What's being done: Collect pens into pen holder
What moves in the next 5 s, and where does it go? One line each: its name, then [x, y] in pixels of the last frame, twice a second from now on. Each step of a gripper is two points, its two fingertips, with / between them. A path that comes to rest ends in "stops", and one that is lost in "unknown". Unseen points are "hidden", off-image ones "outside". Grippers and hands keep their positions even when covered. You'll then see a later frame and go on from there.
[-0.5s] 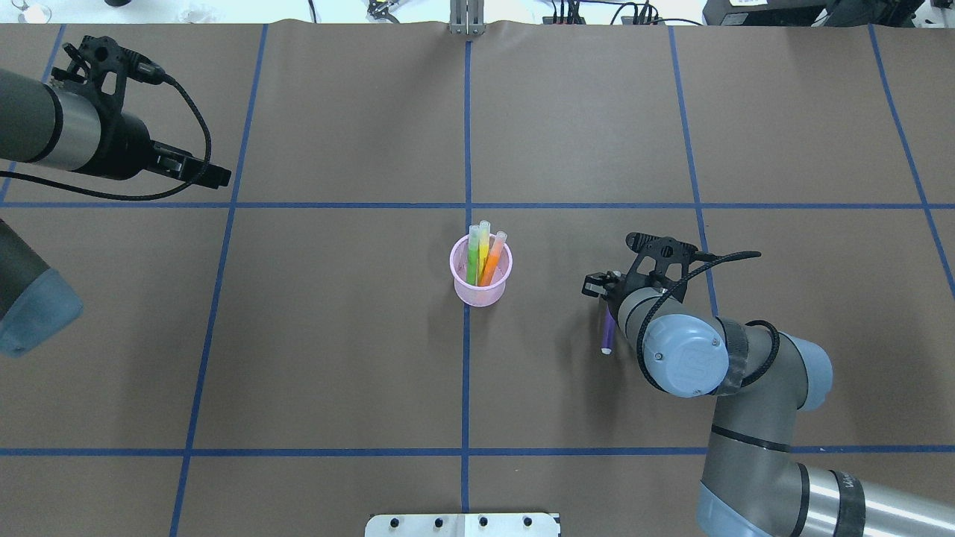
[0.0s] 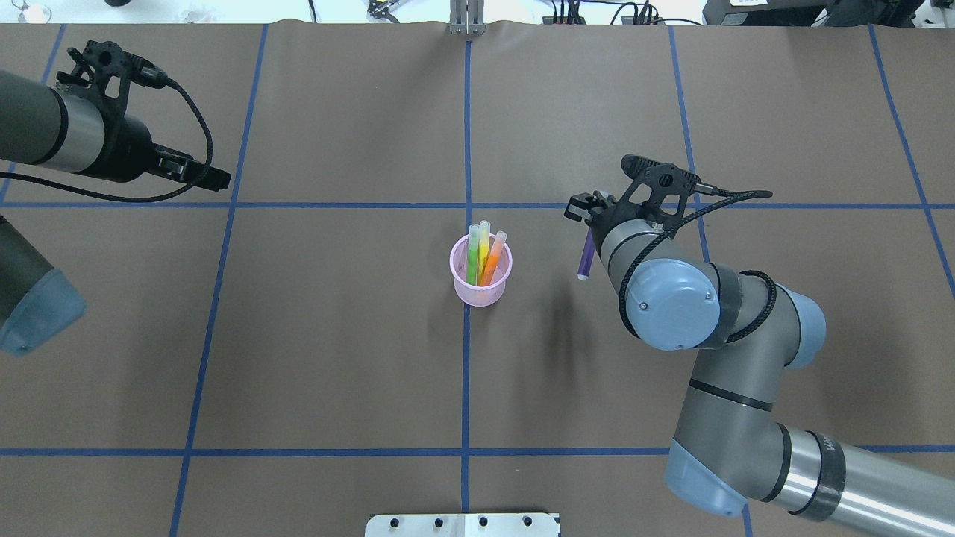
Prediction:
purple highlighter pen: [589, 246] [556, 223] [527, 203] hidden hidden hidden hidden [488, 264] stops
robot's left gripper: [177, 162]/[228, 182] [177, 166]/[229, 185] [177, 168]/[228, 187] [175, 170]/[226, 189] [175, 170]/[226, 189] [175, 170]/[226, 189] [170, 171]/[221, 189] [93, 172]/[147, 192] outside outside outside
robot's right gripper: [596, 200]/[606, 203] [570, 152]/[581, 156] [542, 148]/[553, 152] [514, 171]/[525, 175] [504, 189]/[518, 193] [489, 180]/[533, 193] [517, 144]/[576, 161] [602, 124]/[662, 129] [742, 121]/[801, 114] [895, 147]/[951, 132] outside

